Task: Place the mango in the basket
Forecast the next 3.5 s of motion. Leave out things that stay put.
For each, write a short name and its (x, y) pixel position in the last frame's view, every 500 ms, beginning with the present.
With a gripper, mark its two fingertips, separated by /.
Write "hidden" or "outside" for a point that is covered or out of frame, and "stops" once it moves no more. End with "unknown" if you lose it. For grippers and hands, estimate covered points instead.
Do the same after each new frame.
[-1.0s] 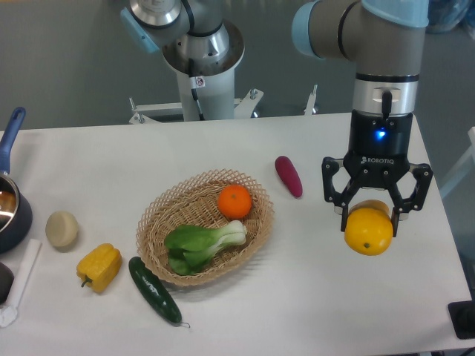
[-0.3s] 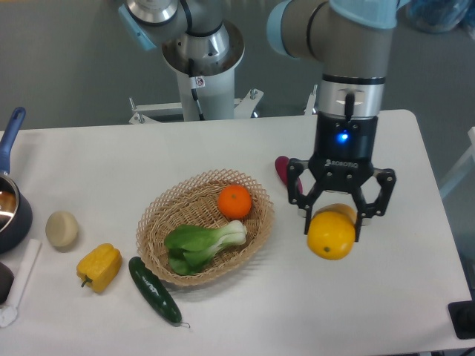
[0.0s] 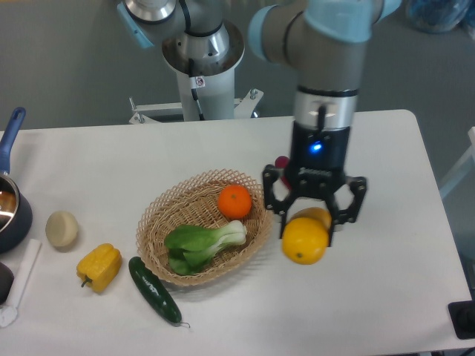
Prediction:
yellow mango: (307, 236) (252, 237) (206, 228) (203, 218) (193, 215) (189, 212) (188, 208) (188, 205)
gripper: (329, 243)/(296, 239) (259, 252)/(232, 249) (227, 235)/(207, 226) (222, 227)/(203, 216) (214, 226)/(192, 214) (218, 226)/(187, 210) (264, 239)/(220, 227) (349, 209)/(298, 205)

